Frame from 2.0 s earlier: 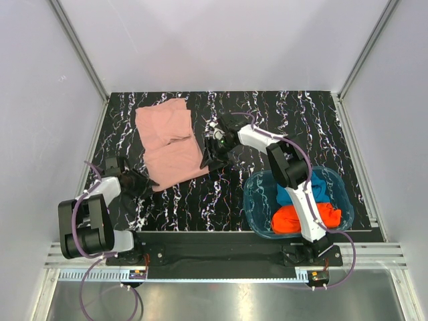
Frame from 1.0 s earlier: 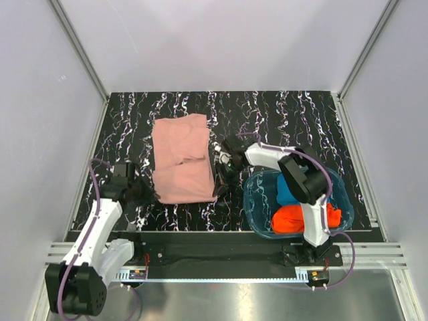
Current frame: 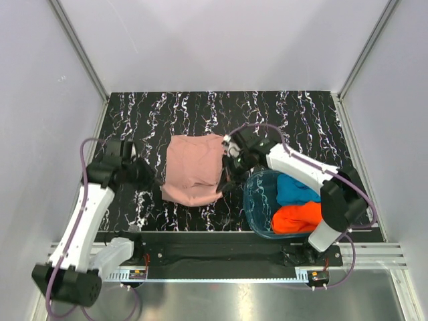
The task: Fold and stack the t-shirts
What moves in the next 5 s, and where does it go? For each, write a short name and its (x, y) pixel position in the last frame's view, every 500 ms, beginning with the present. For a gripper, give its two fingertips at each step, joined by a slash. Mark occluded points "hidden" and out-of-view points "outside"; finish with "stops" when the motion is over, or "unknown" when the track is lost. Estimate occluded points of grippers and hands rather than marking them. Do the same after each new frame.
pink t-shirt: (193, 169) (197, 167) (199, 167) (199, 167) (199, 167) (199, 167) (198, 164) (198, 161) (195, 154) (194, 148) (194, 148)
robot's left gripper: (162, 183)/(163, 182) (168, 150)/(174, 146) (164, 182)/(174, 173) (170, 179)/(177, 171) (170, 182)/(177, 174) (175, 180)/(175, 180) (174, 177)/(174, 177) (170, 152)/(170, 152) (165, 138)/(165, 138) (164, 125)/(170, 120) (158, 121)/(167, 115)
robot's right gripper: (218, 192)/(218, 192) (219, 159)/(219, 159) (220, 162)/(220, 162) (220, 164)/(220, 164) (220, 164)/(220, 164) (220, 164)/(220, 164) (224, 164)/(224, 164) (217, 144)/(217, 144) (214, 134)/(214, 134) (208, 117)/(210, 121) (219, 115)/(227, 122)

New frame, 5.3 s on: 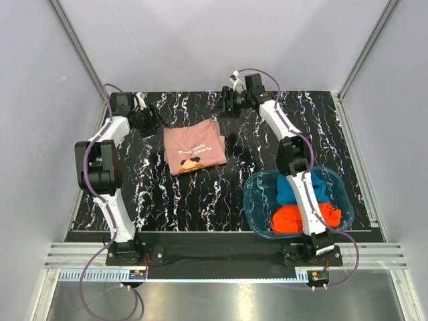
pink t-shirt: (195, 148) (195, 148) (195, 148) (195, 144) (197, 140) (200, 137) (200, 138) (202, 138) stops
robot's left gripper: (158, 132)/(167, 126) (160, 132)/(168, 127) (164, 130)/(170, 126) (169, 129)/(169, 129) (168, 122)/(168, 122) (174, 120)/(175, 119) (170, 112)/(173, 108) (183, 134)/(186, 130) (185, 151)/(188, 148) (184, 158)/(186, 156) (184, 166)/(186, 164)
robot's right gripper: (211, 113)/(219, 117) (209, 120)/(216, 121) (204, 123)/(210, 124) (209, 124)/(209, 124) (212, 113)/(212, 113) (219, 113)/(219, 113) (230, 111)/(235, 114) (217, 111)/(217, 112) (227, 138)/(227, 138) (222, 117)/(223, 118) (219, 121)/(220, 122)

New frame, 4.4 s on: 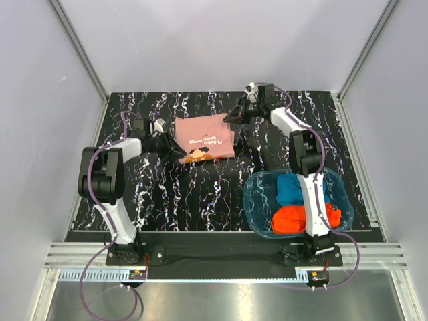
pink t-shirt: (205, 138) (205, 138) (205, 138) (205, 138) (205, 138) (220, 131) (252, 123) (288, 117) (309, 113) stops
robot's left gripper: (184, 156)/(186, 154) (184, 166)/(186, 164) (179, 163)/(183, 160) (174, 179)/(178, 176) (173, 181)/(177, 178) (172, 180)/(176, 176) (172, 182)/(176, 178) (174, 181)/(179, 178) (175, 179)/(180, 176) stops
robot's right gripper: (224, 121)/(224, 121) (219, 120)/(220, 122) (225, 112)/(230, 119) (227, 121)/(237, 126) (218, 126)/(226, 128) (227, 126)/(227, 126) (274, 106)/(274, 106) (318, 106)/(318, 106) (324, 98)/(324, 98) (323, 100)/(323, 100) (327, 102)/(327, 102)

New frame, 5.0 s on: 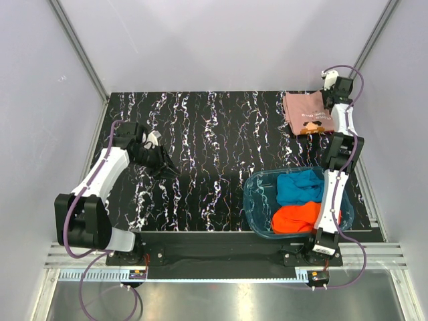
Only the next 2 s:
robot's right gripper: (328, 102)/(328, 102) (329, 104)/(329, 104) (329, 94)/(349, 94) (256, 110)/(274, 111) (284, 145)/(303, 153)

